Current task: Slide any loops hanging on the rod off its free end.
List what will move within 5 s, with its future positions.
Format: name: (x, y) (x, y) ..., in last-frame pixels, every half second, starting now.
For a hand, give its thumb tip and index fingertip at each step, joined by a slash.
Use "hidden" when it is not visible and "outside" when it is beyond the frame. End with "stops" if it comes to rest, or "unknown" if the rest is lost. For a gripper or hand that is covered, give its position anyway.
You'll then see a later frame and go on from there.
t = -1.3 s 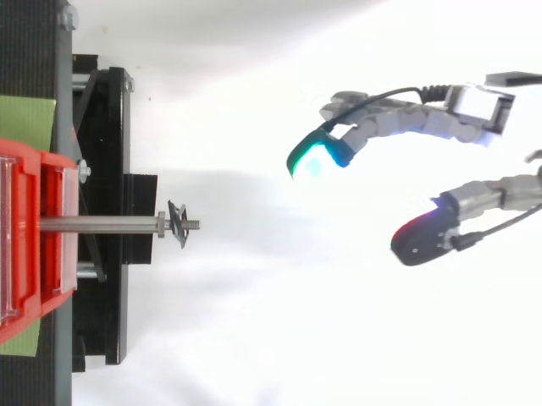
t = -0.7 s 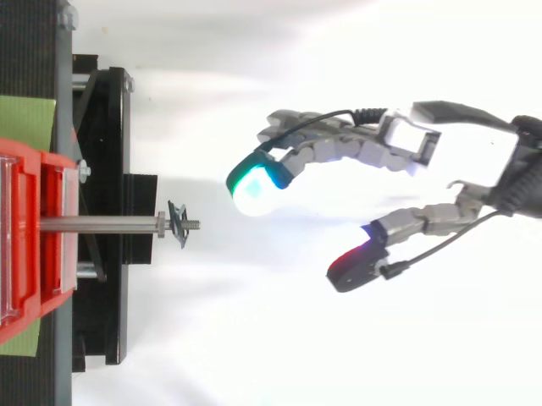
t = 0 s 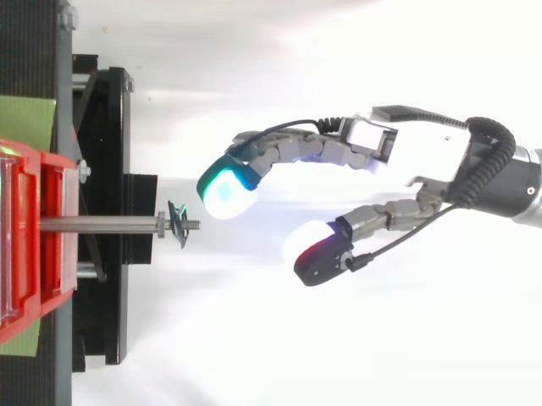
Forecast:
robot hand with glowing fingertips: (290, 257)/(223, 211) (267, 252)/(197, 209) (243, 247)/(171, 207) (224, 243)/(150, 205) (224, 239)/(148, 204) (223, 236)/(146, 202) (223, 235)/(149, 204) (224, 236)/(154, 206) (224, 238)/(158, 208) (220, 246)/(155, 209) (204, 245)/(140, 208)

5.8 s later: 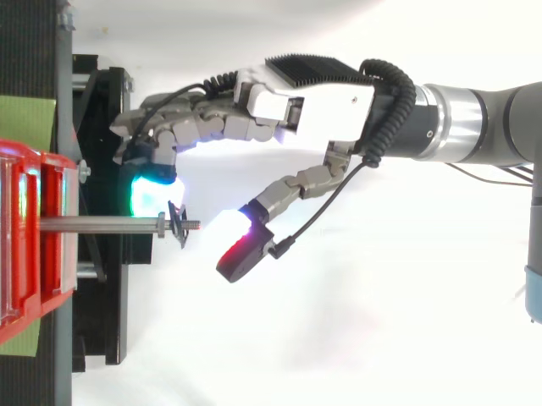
black rectangular loop: (177, 223) (177, 223) (178, 223) (178, 222) (176, 220) (176, 220) (192, 219) (231, 216) (271, 212) (277, 167) (279, 181)
black rectangular loop: (179, 225) (179, 225) (179, 225) (180, 224) (179, 221) (179, 221) (196, 221) (235, 218) (274, 214) (281, 167) (283, 182)
black rectangular loop: (182, 225) (182, 225) (182, 225) (183, 223) (183, 218) (184, 218) (201, 220) (239, 217) (278, 215) (285, 164) (287, 179)
robot hand with glowing fingertips: (208, 255)/(156, 222) (198, 245)/(150, 216) (194, 254)/(152, 228) (189, 240)/(160, 228) (187, 224)/(164, 227) (189, 226)/(167, 229) (206, 232)/(186, 231) (246, 230)/(227, 228) (285, 228)/(268, 224) (295, 195)/(277, 189) (291, 201)/(278, 205)

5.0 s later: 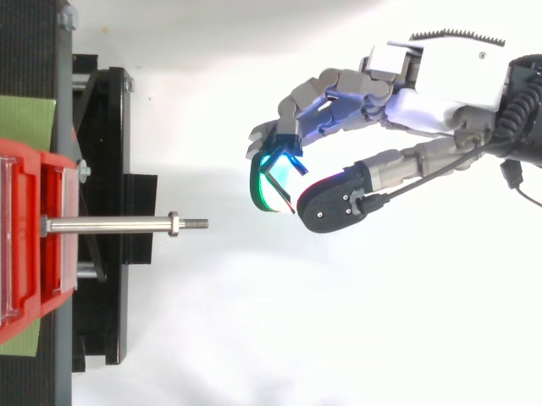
black rectangular loop: (279, 181) (284, 188) (289, 195) (292, 197) (293, 194) (296, 195) (302, 199) (308, 208) (306, 211) (300, 208) (295, 205)
black rectangular loop: (283, 182) (289, 186) (296, 190) (301, 191) (302, 189) (303, 191) (307, 195) (312, 206) (310, 205) (303, 197) (296, 188)
black rectangular loop: (287, 179) (293, 183) (299, 187) (303, 189) (305, 187) (306, 189) (309, 192) (314, 203) (315, 198) (313, 183) (311, 168)
robot hand with glowing fingertips: (291, 201)/(278, 205) (296, 211)/(280, 206) (300, 221)/(282, 207) (302, 224)/(284, 208) (298, 215)/(285, 206) (298, 189)/(285, 211) (302, 216)/(289, 215) (304, 221)/(289, 225) (304, 215)/(289, 218) (302, 200)/(289, 200) (300, 186)/(289, 182)

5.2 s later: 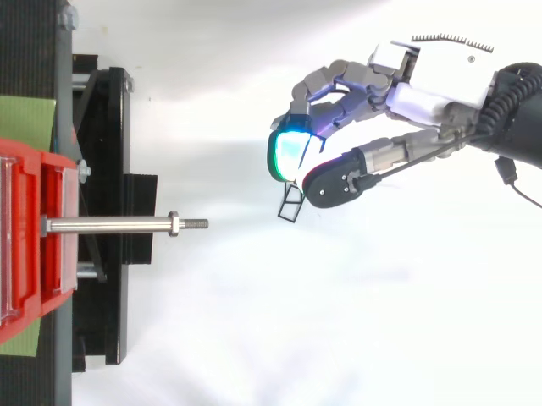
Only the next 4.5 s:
robot hand with glowing fingertips: (299, 180)/(289, 174) (298, 166)/(292, 172) (298, 163)/(296, 170) (297, 164)/(293, 169) (299, 160)/(295, 170) (305, 158)/(301, 172) stops

